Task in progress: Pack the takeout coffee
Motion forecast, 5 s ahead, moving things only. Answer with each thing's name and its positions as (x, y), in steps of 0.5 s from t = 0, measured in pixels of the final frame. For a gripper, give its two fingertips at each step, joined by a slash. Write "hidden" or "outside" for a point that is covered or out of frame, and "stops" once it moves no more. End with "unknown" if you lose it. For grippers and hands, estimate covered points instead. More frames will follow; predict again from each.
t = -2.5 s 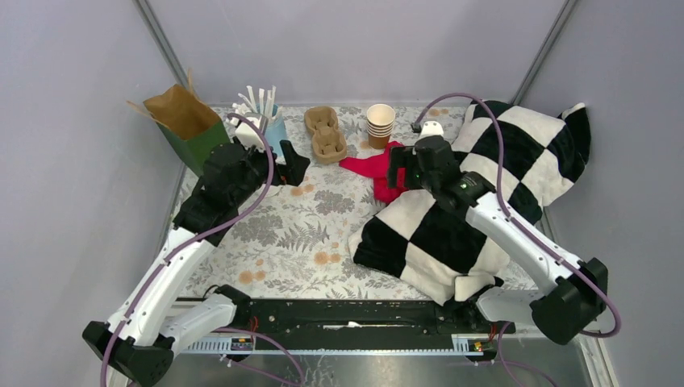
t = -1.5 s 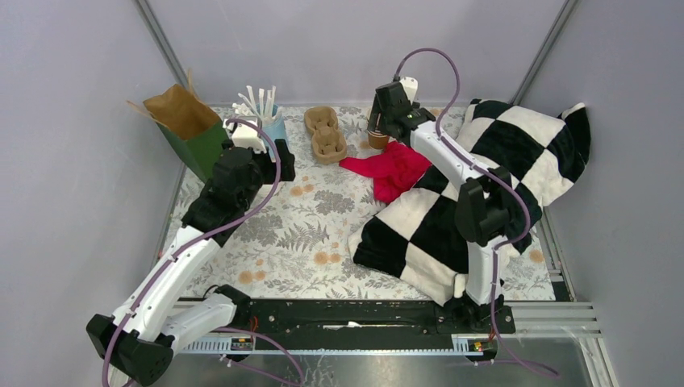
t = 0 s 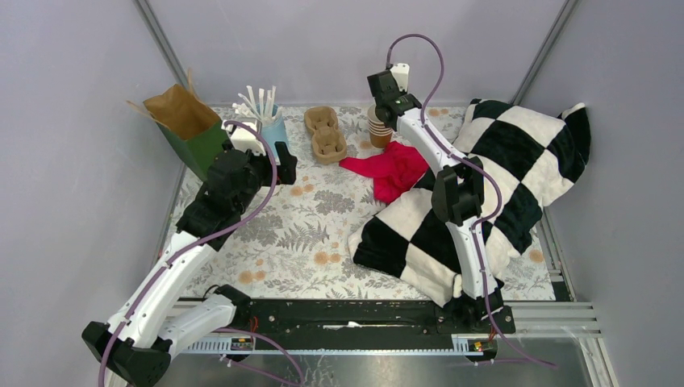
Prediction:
brown paper cup: (379, 121) (377, 114) (357, 130) (325, 162) (312, 219) (314, 238) stops
robot's left gripper: (261, 156)/(295, 157) (262, 157)/(295, 158) (263, 158)/(296, 159) (253, 162)/(287, 160) (230, 191)/(263, 181) (237, 198)/(264, 184) (245, 196)/(269, 184) (247, 190)/(262, 185) (249, 187)/(259, 183) (250, 185)/(256, 183) (254, 184)/(254, 184)
robot's right gripper: (397, 112)/(397, 112) (393, 109)/(393, 109) (396, 90)/(396, 90) (341, 149)/(341, 149) (325, 204)/(325, 204) (327, 222)/(327, 222) (321, 224)/(331, 219) (328, 213)/(344, 205) (331, 217)/(347, 209) stops

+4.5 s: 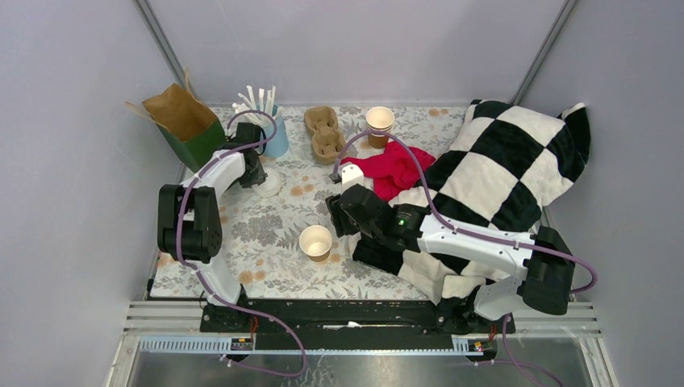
white plastic lid: (268, 182) (269, 183) (270, 172) (292, 158) (307, 162) (296, 180) (303, 183) stops
robot's left gripper: (250, 185)/(256, 183) (254, 184)/(254, 184) (250, 178)/(250, 178) (283, 149)/(283, 149) (304, 162)/(304, 162) (304, 178)/(304, 178) stops
robot's right gripper: (332, 219)/(348, 211) (332, 220)/(348, 211) (333, 220)/(349, 212) (333, 215)/(360, 201) (324, 197)/(339, 180) (300, 199)/(306, 188) (303, 196)/(314, 186) (305, 191)/(315, 182) stops

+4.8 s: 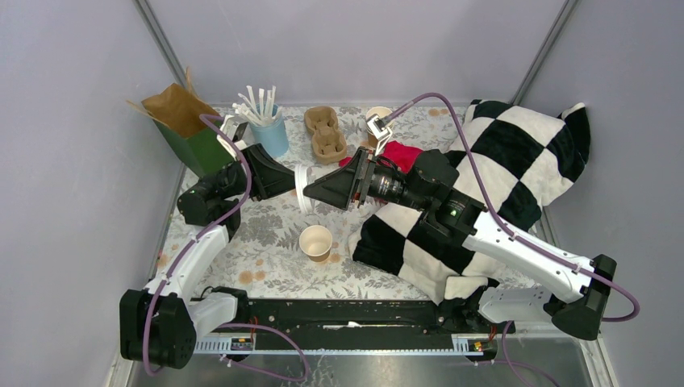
white plastic lid: (302, 188) (303, 187) (304, 185) (317, 188) (317, 212) (314, 236) stops
robot's left gripper: (306, 177)/(306, 177) (306, 176)/(306, 176) (309, 173)/(307, 175) (295, 164)/(294, 170) (225, 171)/(251, 158) (218, 200)/(247, 185) (214, 199)/(244, 184) (215, 199)/(245, 184) (215, 199)/(245, 184) (247, 200)/(272, 189) (286, 239)/(293, 235)
robot's right gripper: (304, 188)/(312, 182) (304, 187)/(312, 182) (305, 186)/(313, 182) (317, 181)/(329, 177) (307, 214)/(332, 201) (301, 236)/(324, 216) (306, 245)/(328, 224) (305, 247)/(327, 225) (304, 247)/(326, 226) (321, 242)/(348, 226) (325, 230)/(340, 227)

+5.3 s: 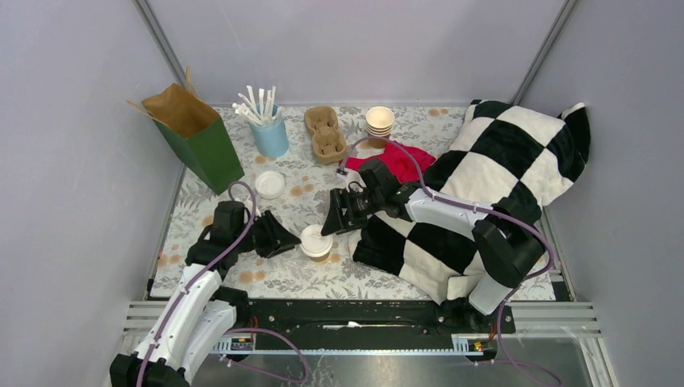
robot's right gripper: (322, 233)/(335, 232) (321, 235)/(333, 234) (321, 238)/(332, 237) (320, 238)/(330, 237) (321, 239)/(330, 239) (320, 239)/(333, 239) (327, 231)/(339, 231) (329, 242)/(340, 243) (324, 246)/(332, 247) (323, 244)/(335, 246) (324, 234)/(334, 236)

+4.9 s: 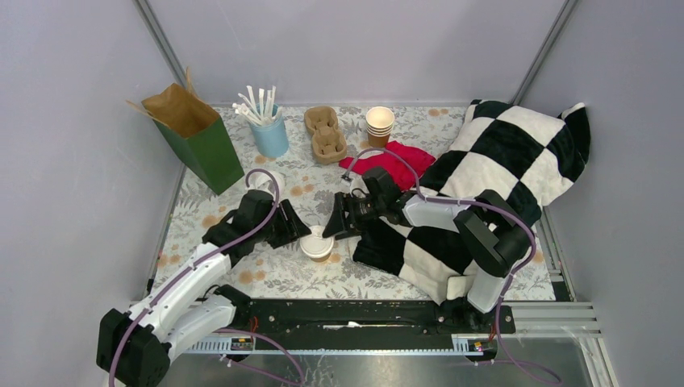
brown paper cup: (317, 245) (317, 245) (318, 245) (318, 245) (320, 245) (320, 245) (335, 215) (352, 184) (358, 176) stops
white plastic lid: (316, 241) (316, 241) (317, 241) (318, 242) (320, 241) (318, 241) (335, 210) (352, 178) (358, 170) stops
robot's left gripper: (296, 236)/(309, 230) (297, 236)/(307, 231) (278, 216)/(304, 206) (217, 221)/(242, 203) (213, 223)/(238, 205) (214, 222)/(240, 204) (214, 222)/(240, 204) (215, 222)/(241, 204) (217, 221)/(244, 204) (222, 220)/(249, 203) (231, 191)/(264, 179)
robot's right gripper: (323, 235)/(335, 237) (324, 234)/(333, 237) (316, 233)/(341, 224) (307, 249)/(332, 228) (308, 249)/(331, 229) (308, 247)/(329, 229) (319, 216)/(342, 202) (346, 175)/(369, 166) (344, 176)/(372, 165) (341, 207)/(368, 194) (353, 210)/(380, 198)

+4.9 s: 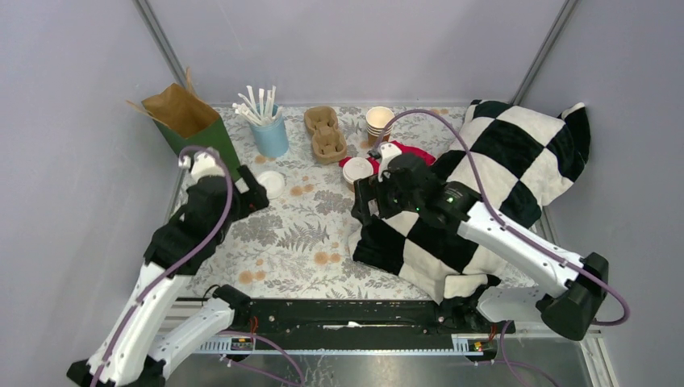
robot's left gripper: (231, 200)/(263, 187) (238, 123)/(273, 111) (293, 173)/(318, 165) (309, 152)/(327, 148) (310, 140)/(323, 140) (309, 139)/(322, 138) (315, 147)/(332, 149) (322, 139)/(338, 141) (312, 141)/(321, 139) (312, 149)/(319, 147) (311, 147)/(319, 146)
robot's right gripper: (353, 212)/(380, 200) (357, 204)/(385, 191) (379, 205)/(410, 193) (385, 202)/(417, 192) (391, 194)/(423, 183) (405, 188)/(438, 179) stops

